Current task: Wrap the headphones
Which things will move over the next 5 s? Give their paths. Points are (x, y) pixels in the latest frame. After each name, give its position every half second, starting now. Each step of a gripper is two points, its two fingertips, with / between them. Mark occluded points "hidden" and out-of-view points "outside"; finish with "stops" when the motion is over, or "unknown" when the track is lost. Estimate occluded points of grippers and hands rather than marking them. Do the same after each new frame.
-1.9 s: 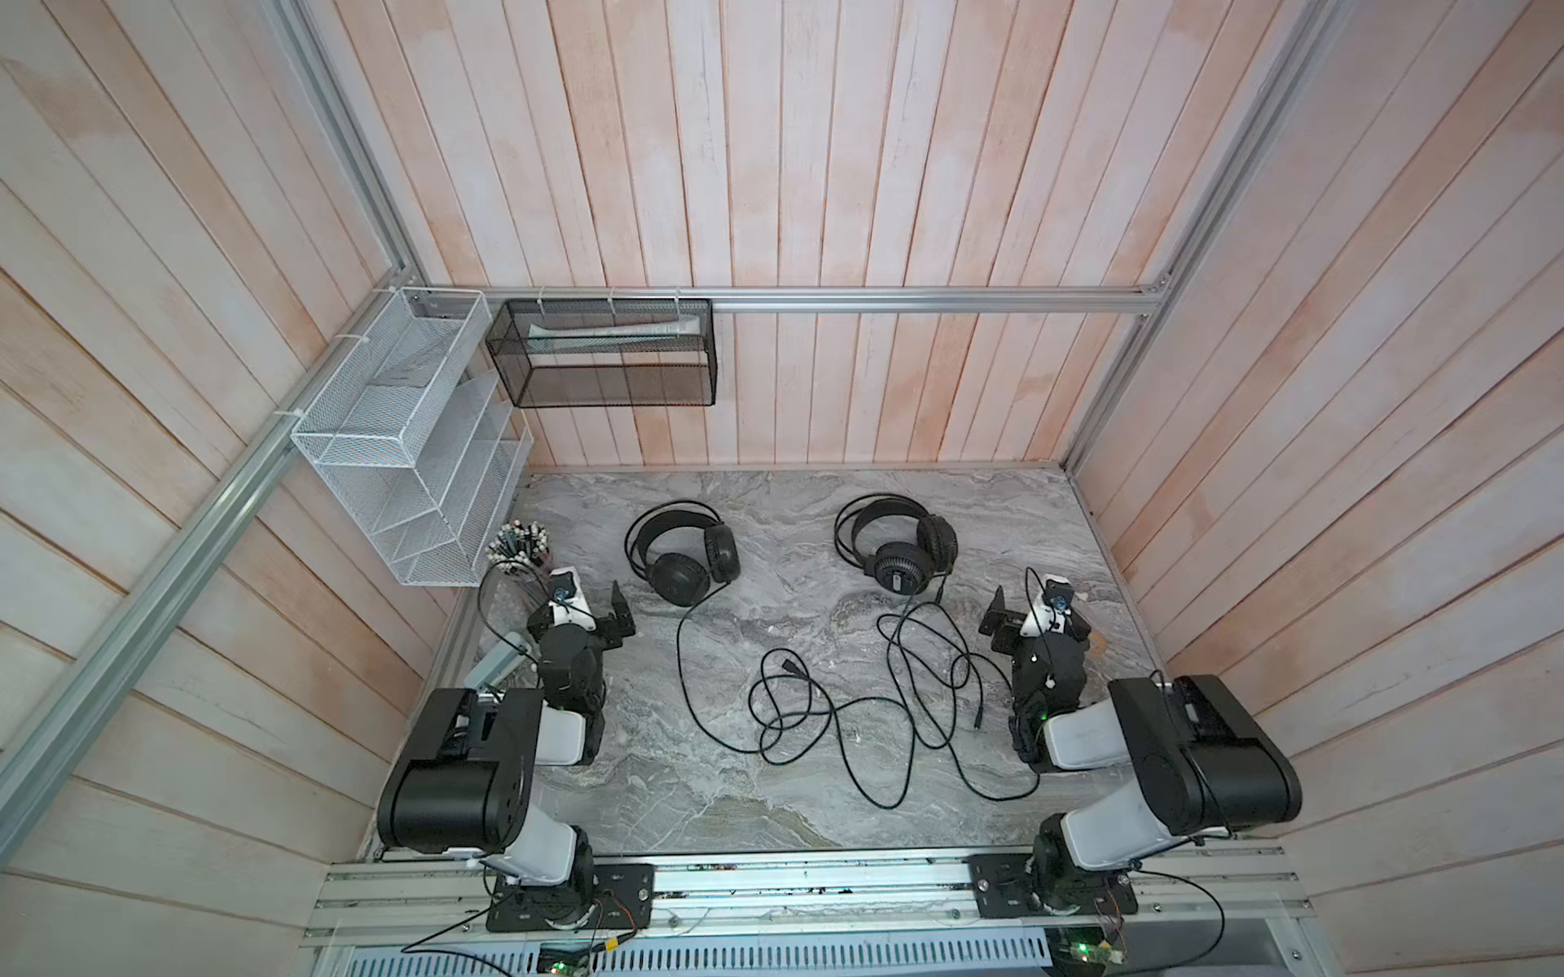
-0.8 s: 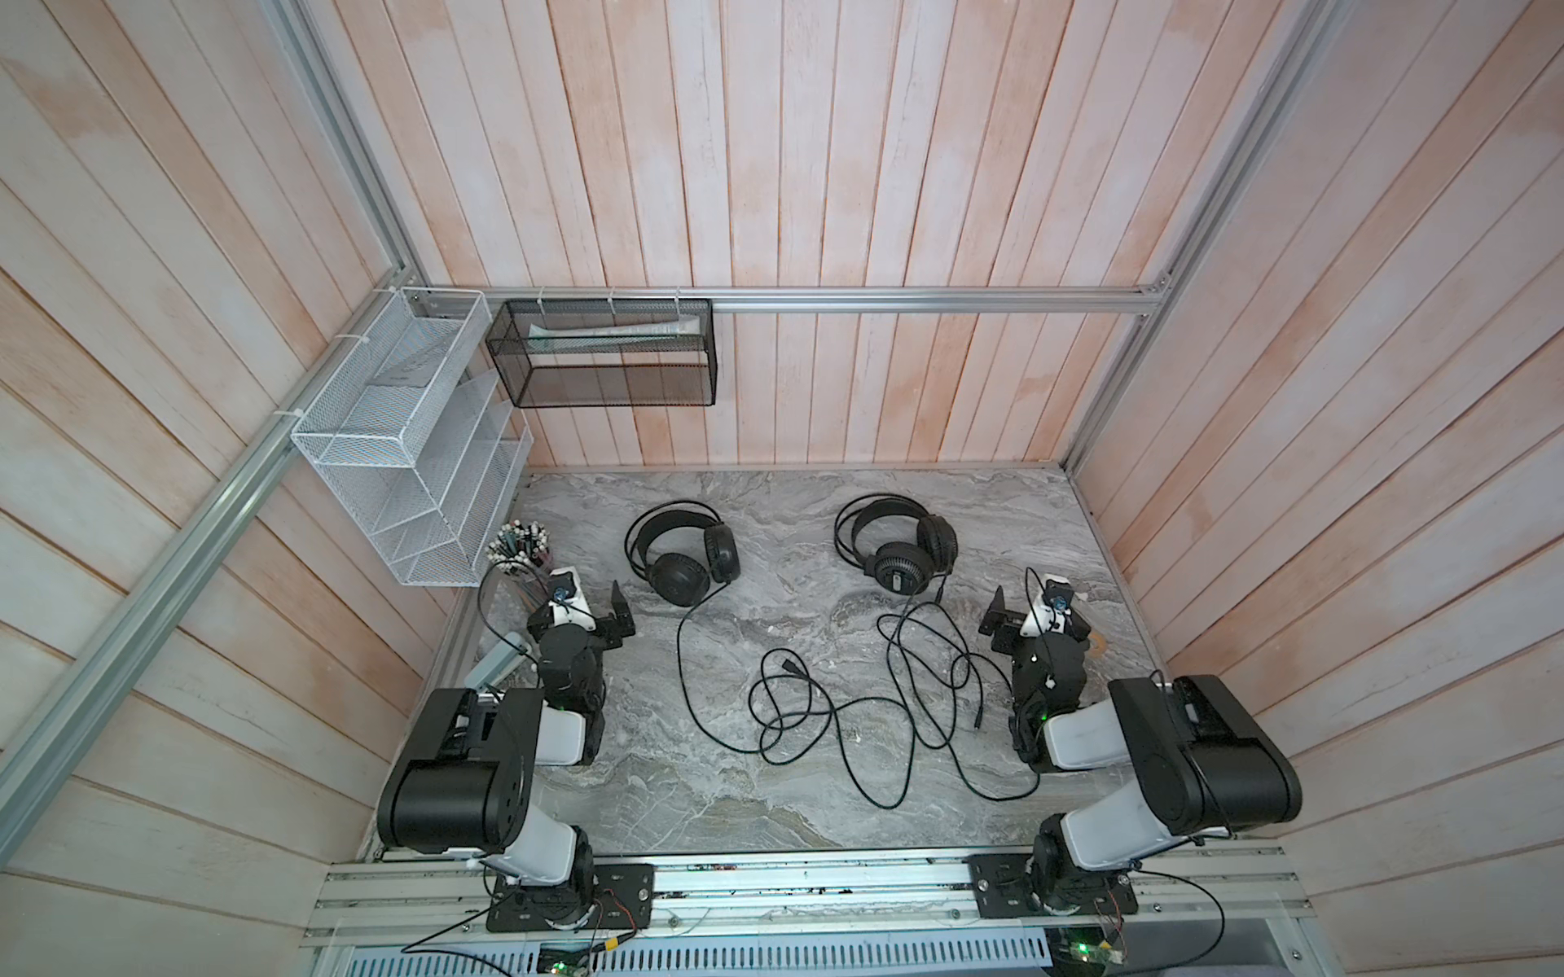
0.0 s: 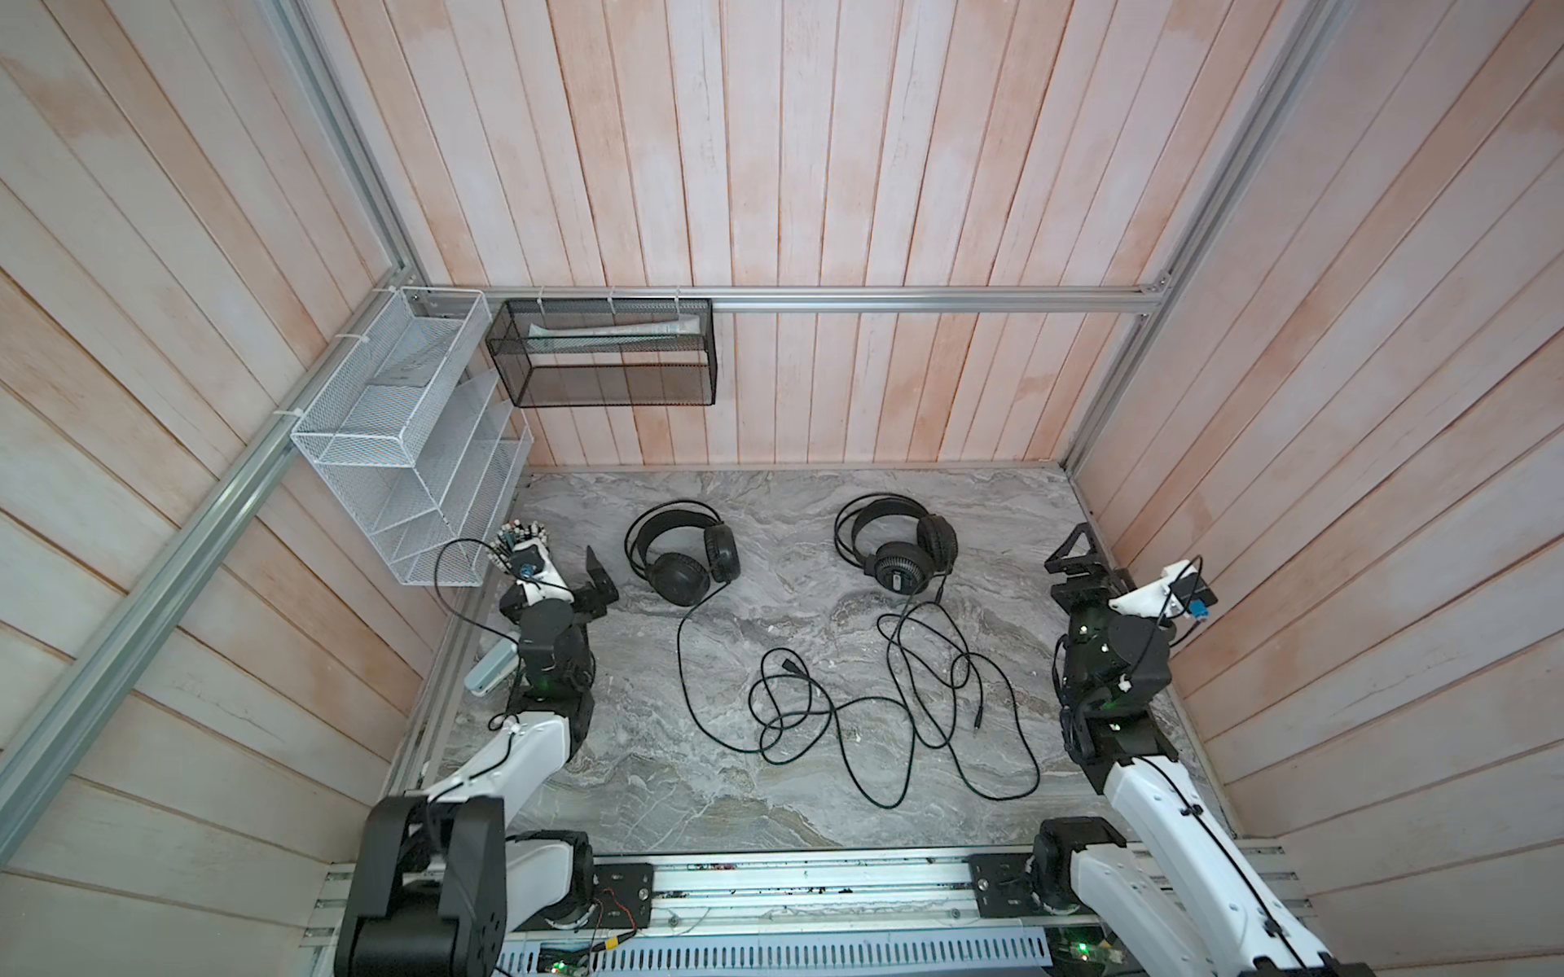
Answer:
black wired headphones: (682, 554) (682, 554) (682, 554) (682, 554) (682, 554) (682, 554) (680, 573) (687, 605) (707, 651) (716, 682) (714, 684)
left gripper: (513, 557)/(589, 545) (562, 505)/(608, 510) (599, 505)/(633, 509) (626, 537)/(660, 530) (628, 542)/(656, 536) (632, 546)/(646, 542) (624, 566)/(635, 560) (625, 604)/(633, 596) (640, 666)/(647, 657) (648, 708)/(653, 698) (649, 703)/(654, 692)
right gripper: (1048, 564)/(1085, 523) (968, 589)/(992, 554) (921, 603)/(939, 571) (897, 611)/(914, 579) (890, 613)/(908, 581) (887, 615)/(904, 583) (884, 616)/(900, 585) (869, 618)/(887, 593) (836, 624)/(863, 608) (809, 628)/(841, 618) (807, 629)/(840, 619)

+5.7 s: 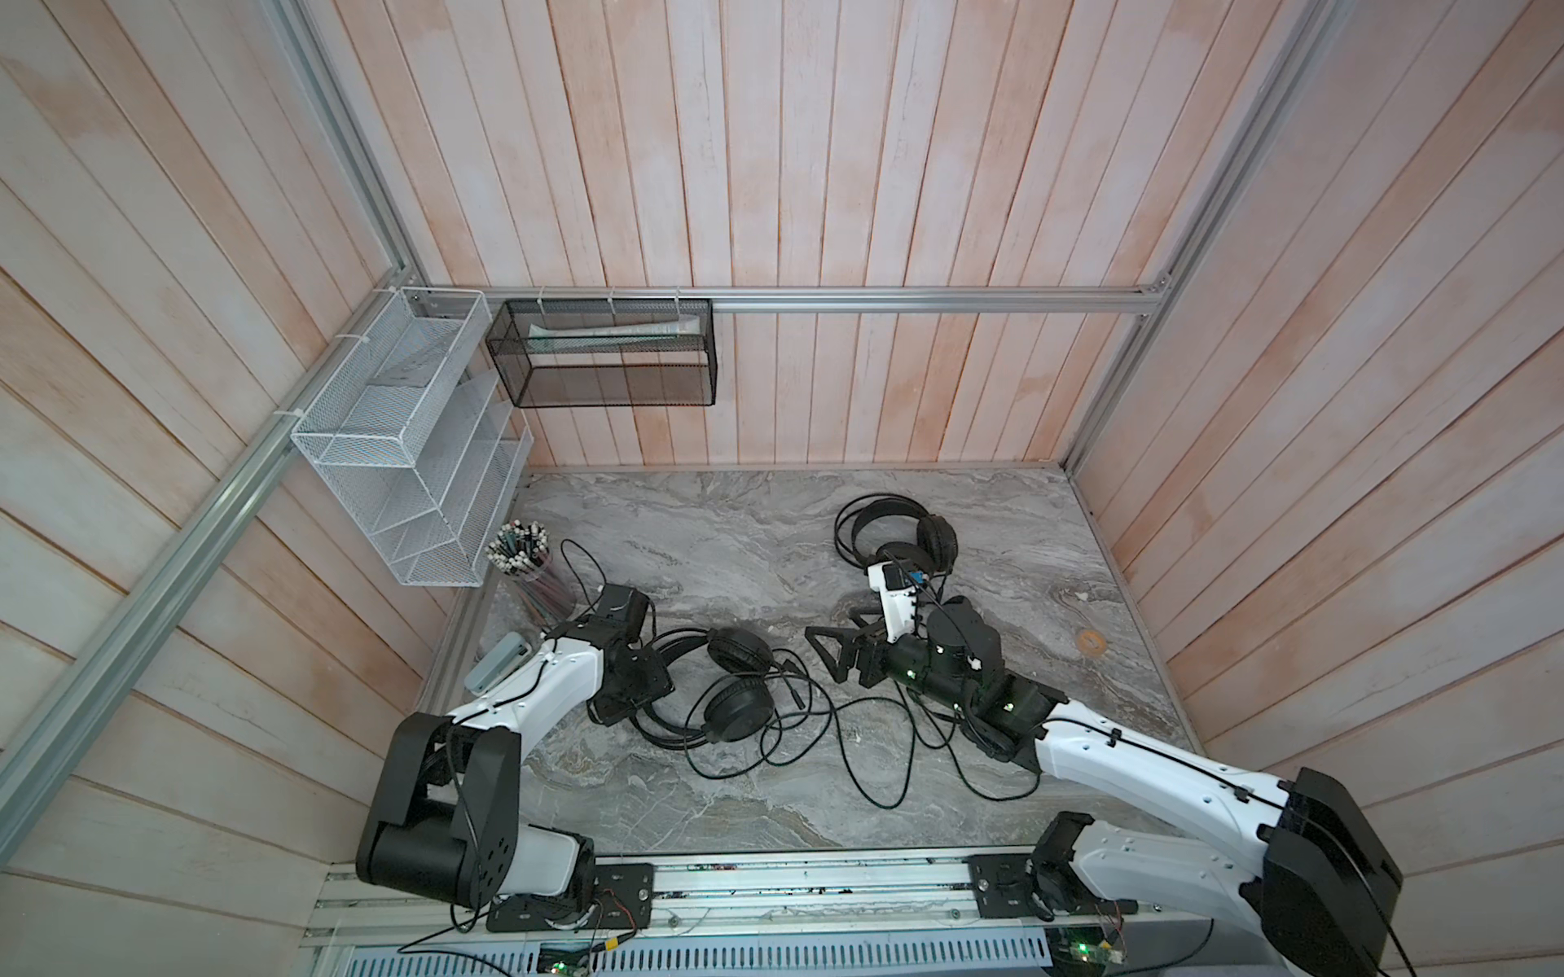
black wired headphones: (711, 686) (711, 678) (708, 648) (696, 557) (698, 541) (695, 539) (686, 542) (672, 547) (673, 616) (718, 659) (737, 677)
left gripper: (650, 696)/(655, 684) (647, 688)/(651, 675) (640, 665)/(642, 653) (621, 603)/(623, 591) (618, 594)/(621, 581) (616, 595)/(618, 582) (610, 601)/(612, 589) (603, 606)/(606, 594) (601, 649)/(603, 637) (634, 677)/(637, 663) (649, 681)/(652, 667)
right gripper: (804, 630)/(838, 620) (808, 632)/(842, 620) (822, 638)/(854, 618) (860, 657)/(885, 611) (765, 711)/(795, 669) (727, 691)/(756, 667) (731, 672)/(748, 665) (748, 682)/(760, 677) (790, 655)/(799, 650) (793, 621)/(800, 616) (751, 570)/(758, 562)

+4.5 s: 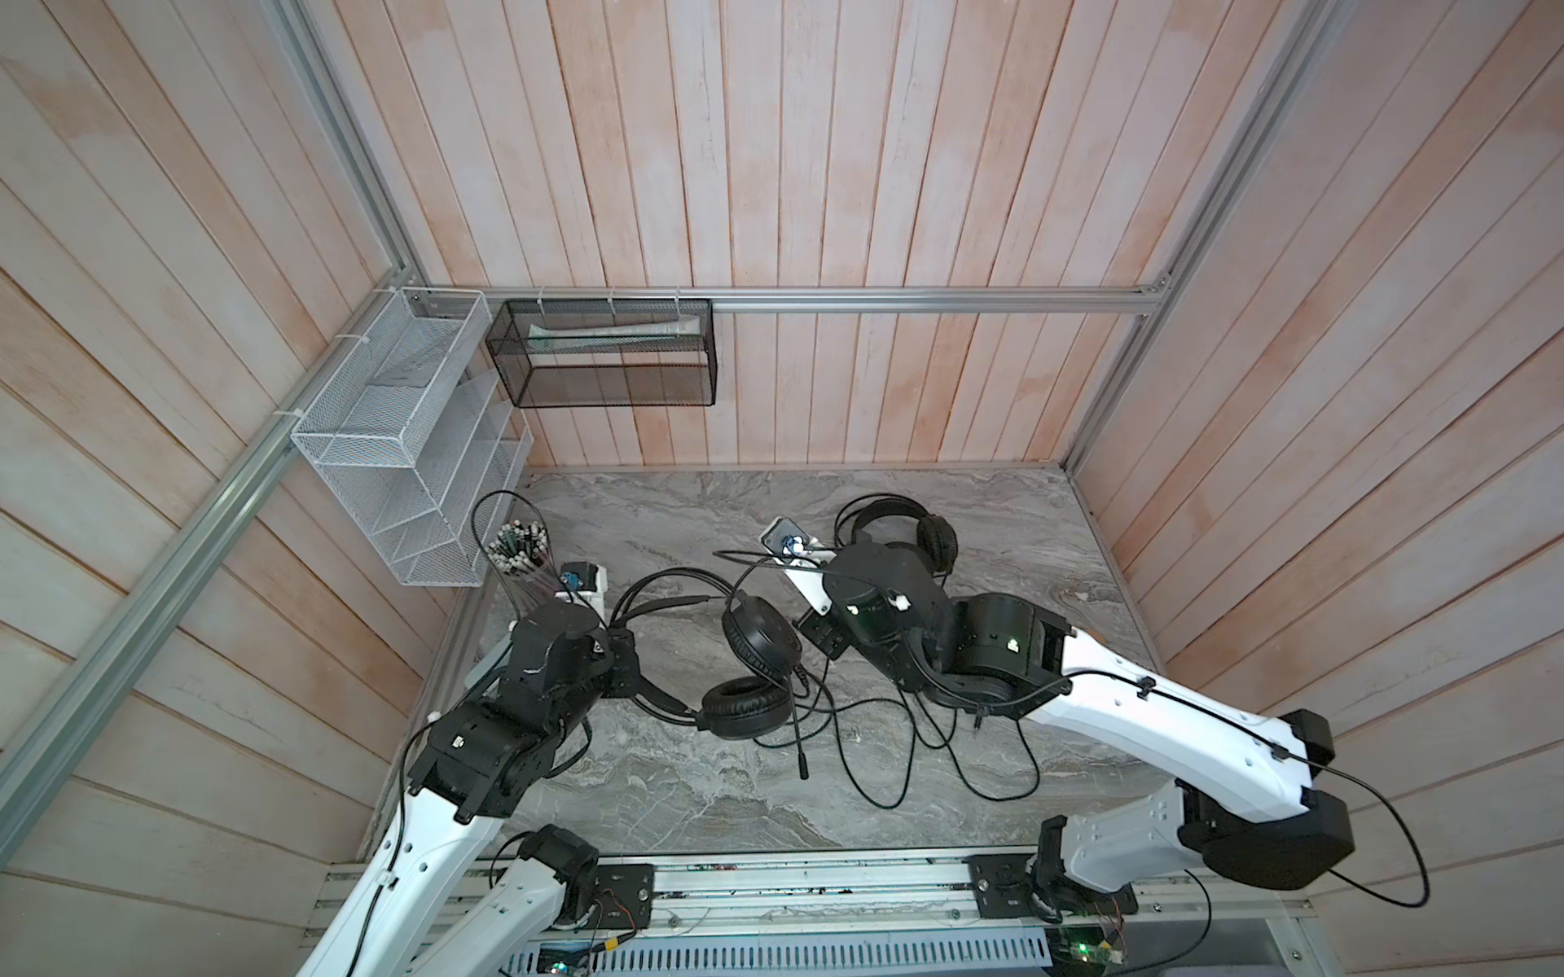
black wired headphones: (716, 657) (736, 677) (745, 673) (751, 655) (755, 632) (737, 562) (728, 529) (722, 519) (692, 488) (694, 553) (694, 566)
left gripper: (633, 677)/(635, 662) (649, 682)/(651, 667) (659, 676)/(662, 661) (660, 661)/(661, 647) (658, 644)/(655, 629) (644, 590)/(639, 575) (637, 566)/(630, 552) (631, 562)/(625, 547) (618, 545)/(618, 530) (630, 596)/(630, 584) (628, 608)/(628, 596)
right gripper: (797, 625)/(804, 620) (752, 571)/(759, 564) (741, 548)/(748, 541) (794, 524)/(798, 497) (870, 500)/(870, 445) (844, 570)/(872, 552) (745, 636)/(774, 617) (753, 640)/(767, 632) (736, 767)/(745, 774) (746, 752)/(756, 757) (748, 767)/(758, 770)

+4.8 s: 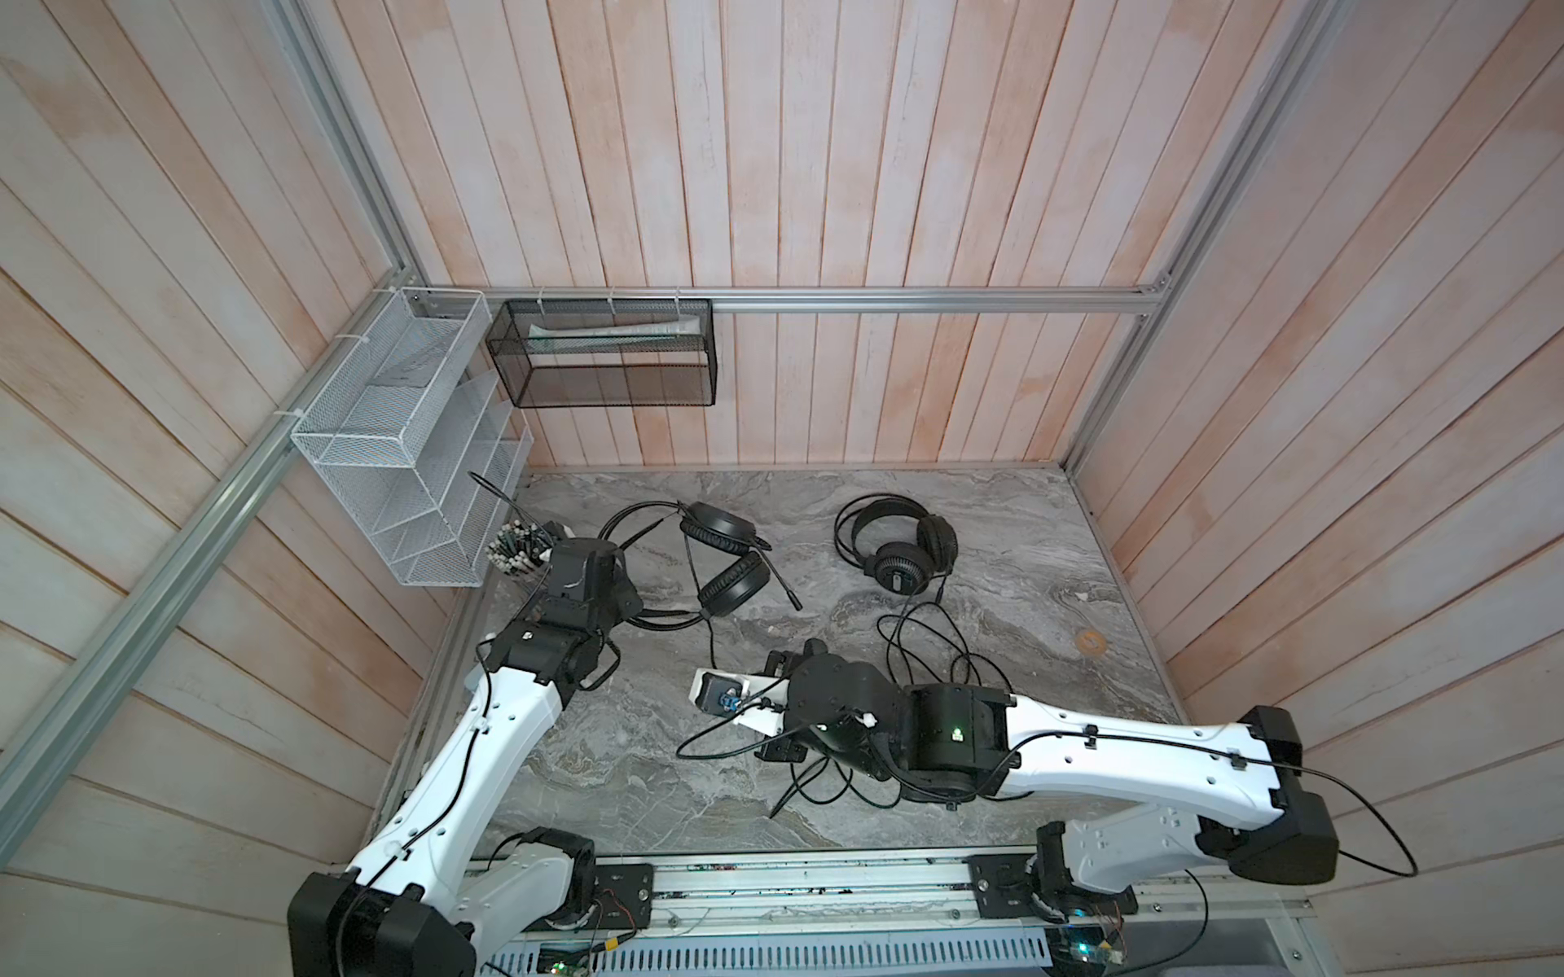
black wired headphones: (694, 564) (693, 566) (685, 567) (702, 603) (715, 629) (713, 624) (695, 633) (695, 636) (710, 634) (721, 632) (724, 651)
left gripper: (628, 606)/(628, 594) (627, 610)/(627, 598) (619, 608)/(619, 595) (634, 636)/(636, 624) (647, 656)/(650, 644) (647, 658)/(649, 646) (632, 666)/(635, 654) (628, 671)/(631, 658) (637, 669)/(640, 657) stops
right gripper: (758, 752)/(767, 757) (738, 782)/(748, 784) (721, 796)/(730, 798) (755, 711)/(764, 715) (778, 646)/(788, 651) (774, 631)/(784, 636) (759, 679)/(769, 684) (776, 681)/(786, 686) (784, 637)/(794, 642) (766, 589)/(776, 594) (752, 566)/(761, 568)

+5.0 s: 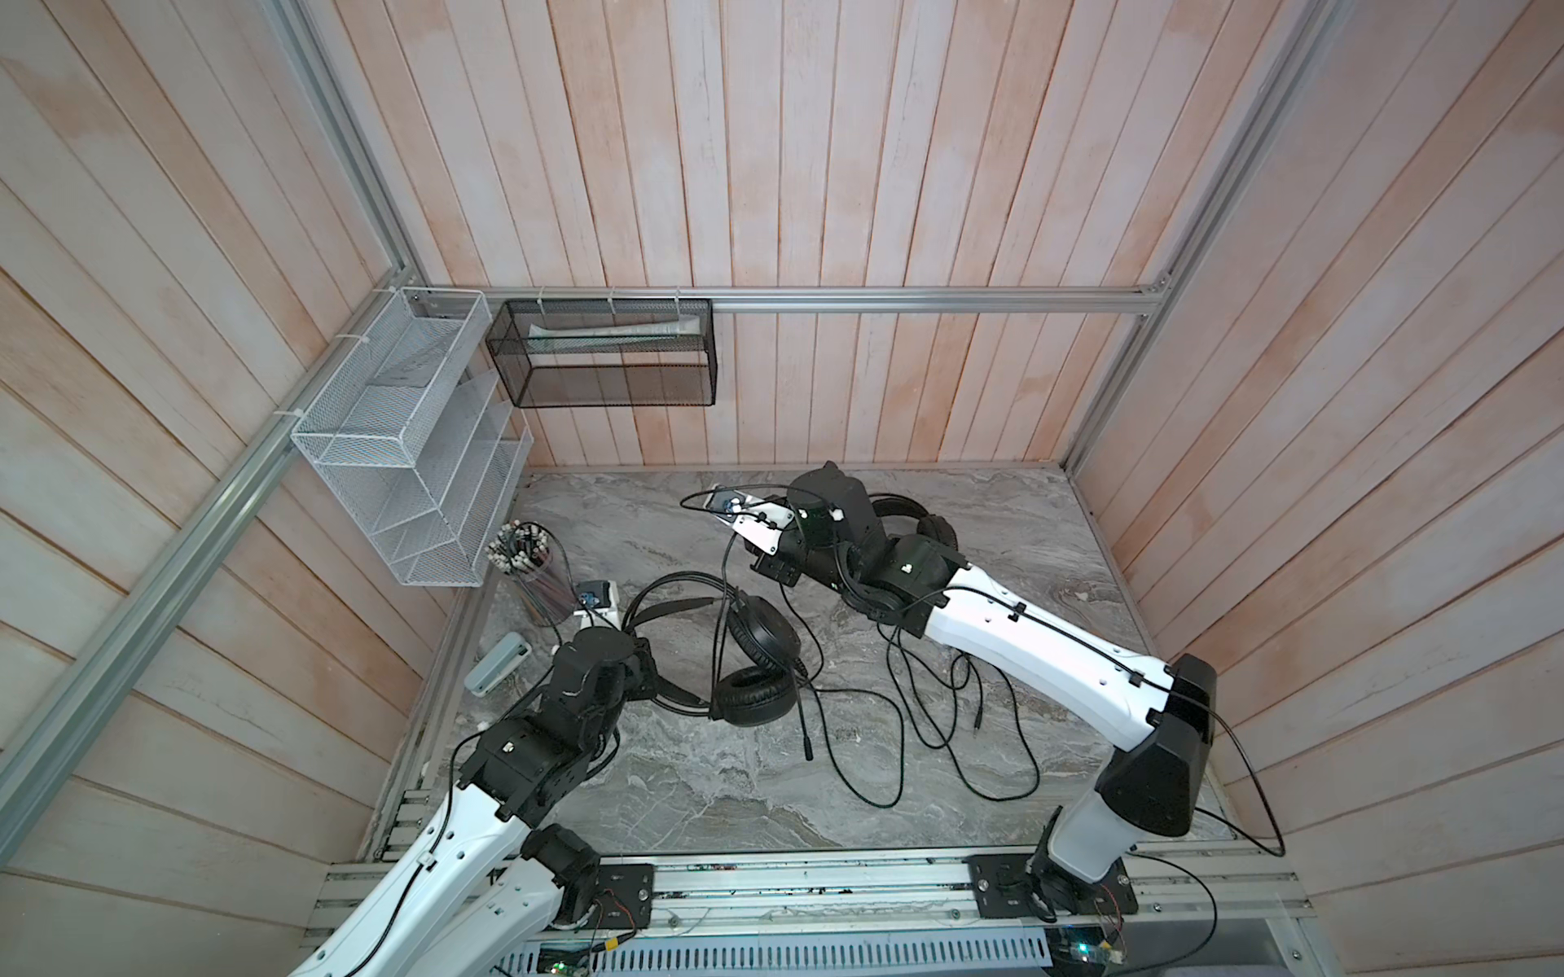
black wired headphones: (723, 652) (729, 639) (734, 626) (743, 592) (743, 560) (732, 535) (719, 544) (708, 575) (703, 603) (708, 626) (716, 639)
left gripper: (648, 674)/(650, 662) (645, 661)/(646, 647) (643, 647)/(641, 633) (650, 616)/(646, 601) (650, 587)/(646, 572) (640, 572)/(635, 557) (635, 583)/(632, 569) (634, 609)/(634, 596) (637, 633)/(639, 620) (646, 651)/(648, 639) (649, 660)/(651, 648)
right gripper: (750, 567)/(760, 569) (771, 552)/(780, 550) (792, 538)/(800, 531) (833, 579)/(840, 572) (801, 640)/(816, 629) (766, 652)/(780, 642) (753, 671)/(765, 666) (754, 704)/(765, 705) (757, 719)/(767, 724) (762, 710)/(771, 715) (758, 701)/(768, 706)

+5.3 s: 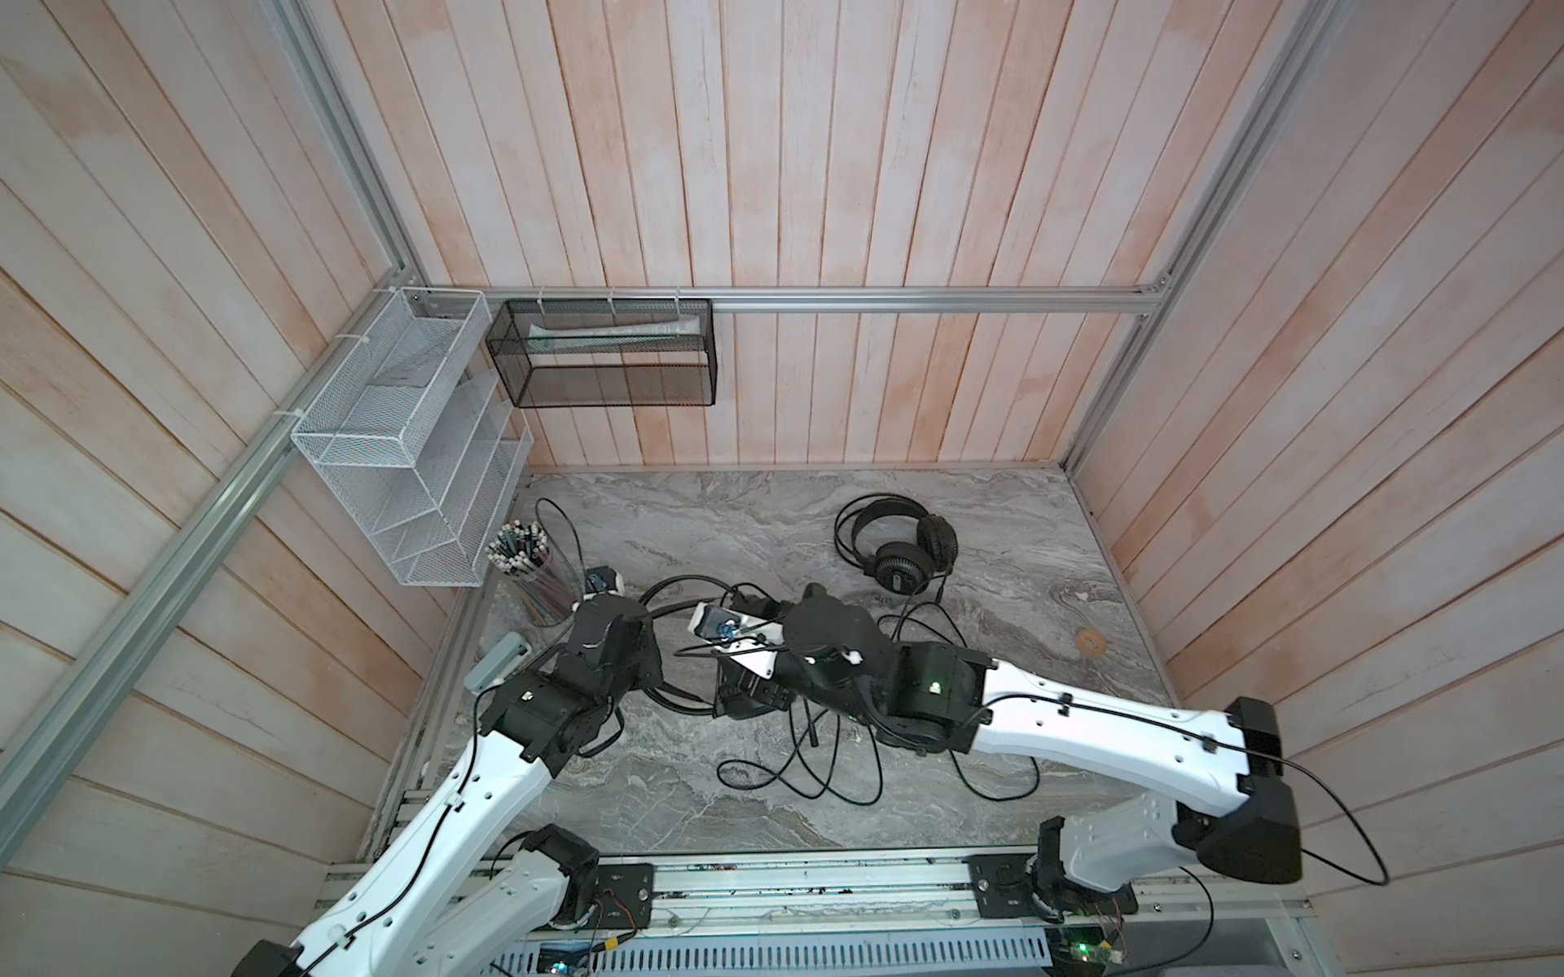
black wired headphones: (721, 645) (721, 537) (714, 472) (711, 451) (700, 459) (692, 508) (719, 611) (728, 637) (739, 651) (747, 648) (762, 613)
left gripper: (650, 664)/(653, 652) (626, 575)/(622, 559) (608, 517)/(600, 500) (603, 501)/(596, 484) (607, 508)/(603, 492) (628, 545)/(630, 532) (665, 635)/(672, 625) (664, 664)/(670, 653) (663, 674)/(667, 661) (664, 665)/(666, 650) (662, 628)/(660, 611)
right gripper: (755, 696)/(765, 701) (813, 605)/(847, 581) (757, 647)/(795, 607) (712, 642)/(738, 617) (705, 696)/(716, 691) (713, 806)/(723, 811) (779, 721)/(789, 725) (799, 637)/(808, 642) (798, 582)/(808, 587) (804, 580)/(813, 583) (843, 606)/(850, 598)

